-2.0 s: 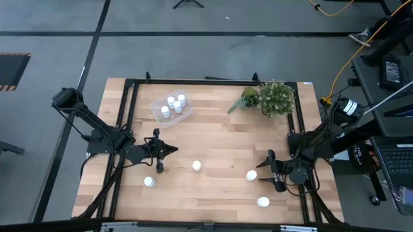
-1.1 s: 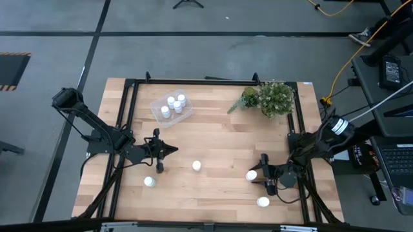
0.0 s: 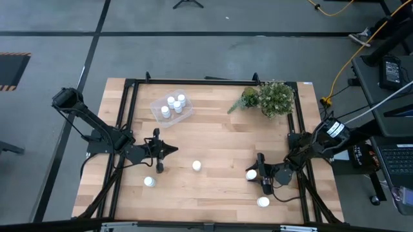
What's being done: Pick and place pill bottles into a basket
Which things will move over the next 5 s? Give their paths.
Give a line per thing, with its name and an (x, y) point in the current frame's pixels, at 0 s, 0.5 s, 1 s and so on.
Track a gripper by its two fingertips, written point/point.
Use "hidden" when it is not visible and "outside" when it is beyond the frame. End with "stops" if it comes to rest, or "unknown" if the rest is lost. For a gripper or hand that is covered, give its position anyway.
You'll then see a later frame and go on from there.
white pill bottle: (251, 175) (251, 175) (249, 175) (242, 166) (233, 152) (225, 138) (217, 133) (209, 128) (202, 123) (199, 121) (199, 121)
robot's left gripper: (178, 149)/(178, 149) (178, 149)/(178, 149) (178, 141)/(179, 144) (177, 137)/(180, 146) (179, 137)/(181, 147) (184, 125)/(187, 134) (188, 119)/(190, 128) (189, 117)/(190, 126) (196, 116)/(197, 125) (199, 114)/(199, 123) (200, 114)/(200, 124)
robot's right gripper: (248, 182)/(246, 172) (249, 182)/(247, 175) (247, 182)/(244, 175) (241, 172)/(239, 165) (232, 162)/(229, 155) (223, 142)/(221, 135) (215, 139)/(213, 132) (206, 134)/(204, 127) (197, 128)/(196, 121) stops

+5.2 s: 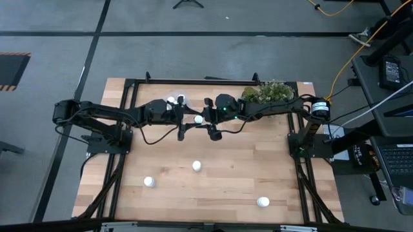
white pill bottle: (199, 121) (199, 121) (199, 121) (196, 119) (185, 112) (174, 106) (170, 107) (171, 105) (176, 107) (177, 109) (178, 110)
robot's left gripper: (201, 113)/(201, 123) (200, 115)/(200, 124) (200, 116)/(200, 123) (199, 115)/(199, 122) (185, 104)/(187, 110) (174, 102)/(177, 108) (171, 103)/(174, 108) (172, 102)/(175, 107) (176, 104)/(179, 109) (178, 105)/(181, 110) (179, 107)/(182, 112)
robot's right gripper: (196, 128)/(195, 121) (197, 128)/(195, 121) (197, 128)/(195, 120) (197, 129)/(195, 118) (207, 118)/(206, 113) (212, 119)/(212, 119) stops

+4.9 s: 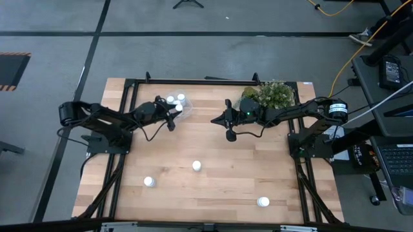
robot's left gripper: (179, 106)/(182, 111) (180, 107)/(183, 112) (180, 106)/(183, 111) (180, 107)/(183, 112) (180, 107)/(183, 113) (180, 108)/(183, 113) (180, 107)/(183, 113) (181, 107)/(184, 113) (183, 105)/(185, 112) (183, 109)/(184, 116) (180, 124)/(179, 128)

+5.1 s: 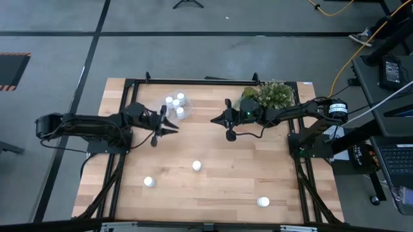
robot's left gripper: (179, 128)/(178, 131) (177, 140)/(177, 140) (178, 135)/(177, 140) (180, 130)/(178, 139) (186, 132)/(184, 140) (192, 142)/(190, 150) (195, 153)/(192, 162) (197, 153)/(194, 162) (197, 151)/(194, 163) (196, 153)/(193, 164) (200, 160)/(196, 171)
robot's right gripper: (211, 122)/(211, 121) (211, 122)/(211, 122) (212, 123)/(212, 122) (212, 123)/(212, 122) (221, 126)/(221, 126) (226, 134)/(226, 133) stops

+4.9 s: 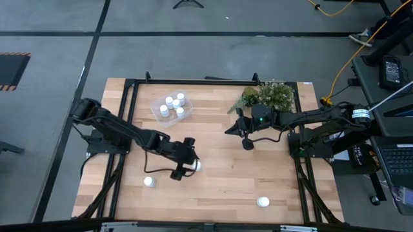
white pill bottle: (197, 166) (197, 166) (197, 166) (197, 166) (196, 166) (192, 158) (187, 151) (182, 141) (174, 117) (169, 107) (166, 107)
robot's left gripper: (199, 159)/(195, 170) (200, 160)/(197, 170) (199, 160)/(196, 170) (199, 159)/(195, 168) (199, 161)/(195, 167) (196, 162)/(193, 167) (189, 152)/(186, 157) (183, 139)/(181, 145) (175, 112)/(177, 118) (172, 104)/(174, 109) (166, 106)/(169, 111)

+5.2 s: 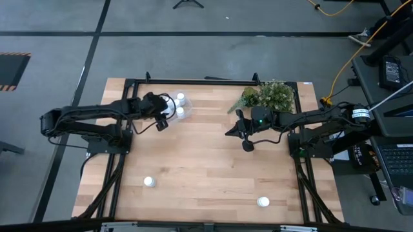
robot's left gripper: (165, 108)/(168, 113) (164, 108)/(167, 113) (168, 106)/(170, 111) (166, 104)/(170, 111) (166, 104)/(170, 110) (169, 105)/(172, 111) (169, 121)/(169, 123) (176, 134)/(176, 134) (175, 144)/(175, 145) (180, 148)/(180, 148) (187, 150)/(187, 150)
robot's right gripper: (226, 135)/(226, 135) (226, 135)/(226, 135) (226, 135)/(226, 135) (226, 135)/(226, 135) (226, 135)/(226, 135) (226, 135)/(226, 135) (227, 136)/(226, 136) (227, 134)/(226, 134) (225, 131)/(224, 131) (236, 148)/(236, 148) (249, 160)/(249, 160)

